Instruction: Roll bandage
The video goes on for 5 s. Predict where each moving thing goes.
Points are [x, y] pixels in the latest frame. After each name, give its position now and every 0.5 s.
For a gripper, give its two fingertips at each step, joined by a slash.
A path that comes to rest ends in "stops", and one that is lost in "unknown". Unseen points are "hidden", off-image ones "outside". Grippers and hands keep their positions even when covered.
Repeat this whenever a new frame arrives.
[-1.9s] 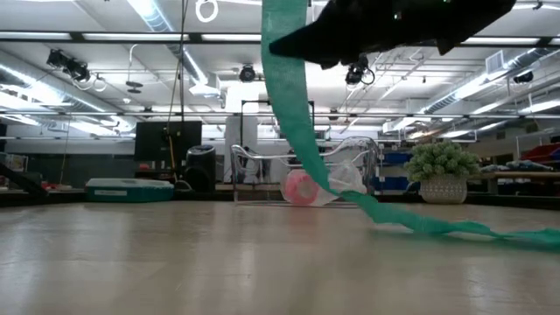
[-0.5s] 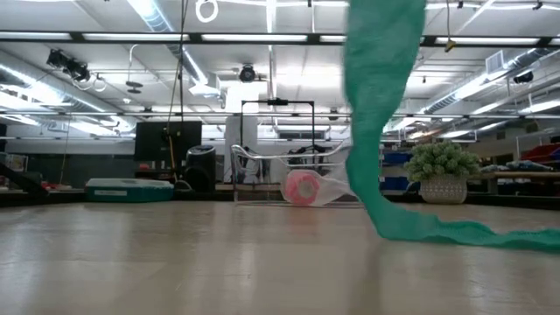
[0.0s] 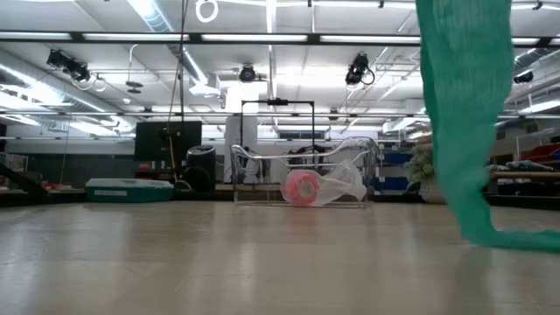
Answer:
green bandage: [468, 118] [486, 79] [477, 86] [427, 111] [464, 88] [449, 94] [409, 131] [382, 143] [348, 149] [349, 136] [358, 114]
robot's right gripper: outside outside outside outside/[318, 20] [351, 10]/[332, 40] outside outside outside outside outside outside

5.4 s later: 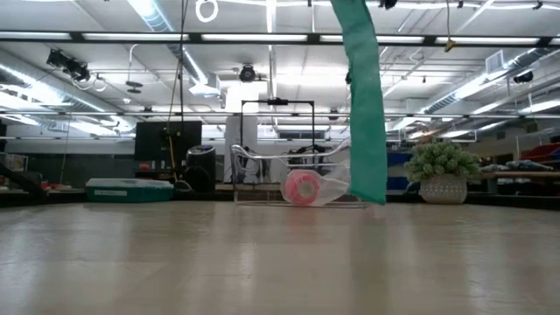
green bandage: [366, 96] [369, 88] [372, 94] [363, 80] [353, 62] [354, 69] [365, 55] [378, 39] [355, 67] [360, 91] [365, 89]
robot's left gripper: outside outside outside outside [320, 60]/[321, 59] [312, 86]/[314, 85] [332, 67]/[333, 65] [358, 1]/outside outside outside outside
robot's right gripper: outside outside [338, 14]/[338, 14] [341, 11]/[341, 11] outside outside outside [348, 9]/[348, 9] [330, 50]/[331, 55] [357, 67]/[363, 76] outside/[371, 10]

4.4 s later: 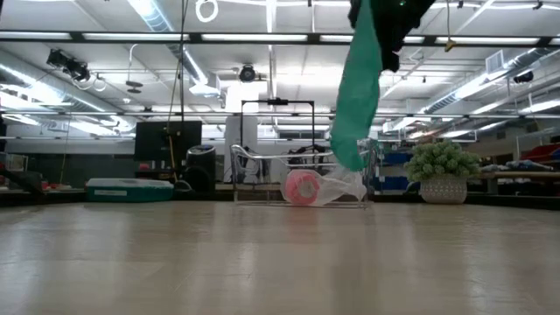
green bandage: [359, 92] [364, 90] [370, 87] [374, 85] [373, 83] [370, 80] [364, 74] [373, 69] [382, 64] [366, 67] [350, 69]
robot's right gripper: [349, 71]/[354, 80] [370, 10]/[369, 26] outside outside outside outside outside outside outside outside outside

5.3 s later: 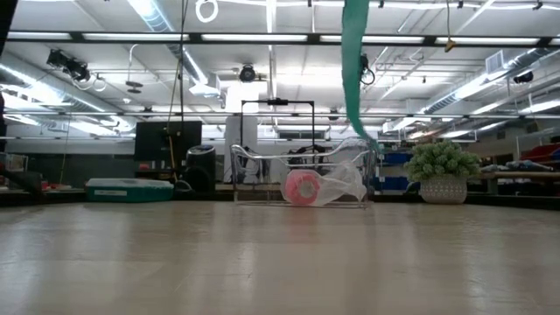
green bandage: [353, 61] [405, 60] [380, 55] [384, 60] [393, 77] [403, 96] [420, 105] [427, 107] [432, 107] [448, 106] [471, 105]
robot's right gripper: outside outside outside outside outside outside [382, 9]/[382, 9] [383, 35]/[383, 35] [386, 28]/[386, 28] [400, 17]/[400, 17] outside

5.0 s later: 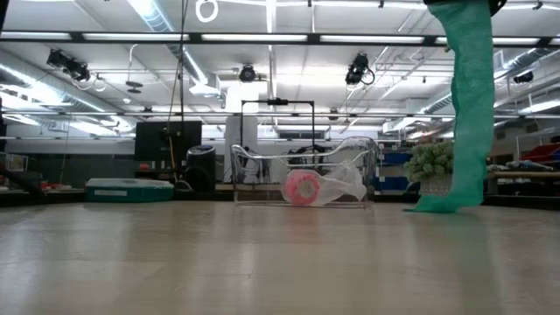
green bandage: [471, 105] [499, 112] [529, 157] [536, 173] [543, 215] [538, 176] [536, 153] hidden [467, 135] [444, 147] hidden
robot's right gripper: outside outside outside outside outside outside outside outside outside [390, 33]/[388, 69] [405, 19]/[398, 50]

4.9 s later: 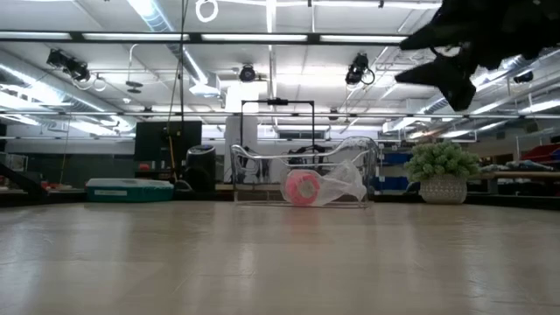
green bandage: hidden [399, 147] [385, 133] [363, 110] [364, 103] [377, 107] [395, 110] [429, 109] [446, 103] hidden hidden
robot's right gripper: [401, 42]/[396, 72] outside outside outside [351, 28]/[368, 31] [344, 70]/[348, 71] [382, 101]/[382, 101] [394, 107]/[394, 107] [444, 24]/[444, 24] outside outside

